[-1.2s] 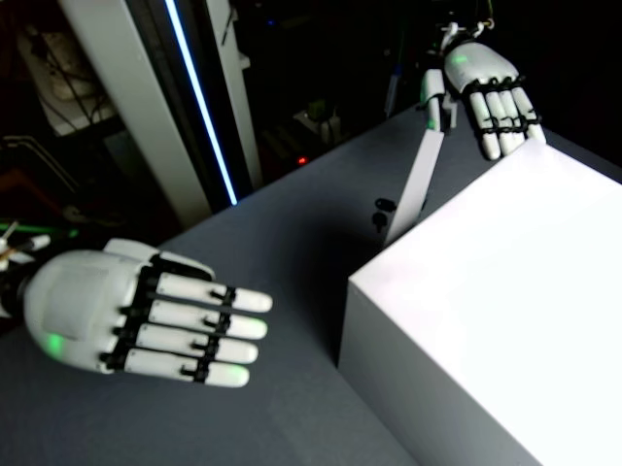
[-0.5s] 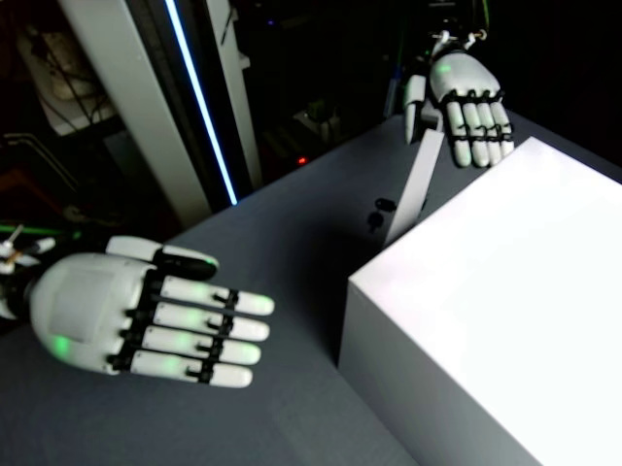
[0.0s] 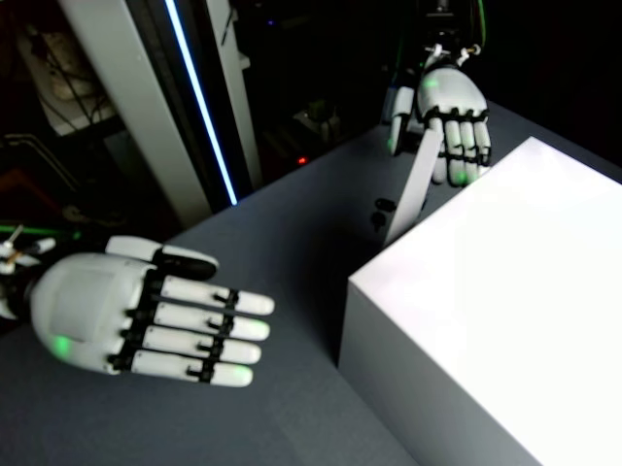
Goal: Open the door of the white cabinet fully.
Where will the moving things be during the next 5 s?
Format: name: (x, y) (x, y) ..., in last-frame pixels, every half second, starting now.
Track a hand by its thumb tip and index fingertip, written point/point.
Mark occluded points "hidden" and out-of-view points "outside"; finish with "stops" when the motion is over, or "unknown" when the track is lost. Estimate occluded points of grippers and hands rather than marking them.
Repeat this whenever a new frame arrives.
white cabinet door: (395, 234) (389, 232) (384, 231) (358, 229) (347, 230) (333, 234) (317, 240) (302, 249) (289, 259) (285, 263) (285, 263)
left robot hand: (217, 266)/(274, 307) (217, 267)/(273, 307) (218, 267)/(275, 308) (219, 268)/(275, 308) (219, 268)/(275, 308) (218, 270)/(275, 310) (220, 270)/(276, 309) (221, 272)/(277, 310) (221, 272)/(277, 310) (220, 273)/(275, 312) (215, 282)/(271, 319)
right robot hand: (393, 154)/(438, 183) (386, 158)/(425, 189) (380, 162)/(417, 195) (365, 167)/(386, 206) (342, 169)/(358, 216) (328, 172)/(339, 217) (309, 178)/(314, 219) (294, 183)/(292, 216) (289, 184)/(279, 213) (337, 172)/(349, 208) (394, 148)/(436, 174)

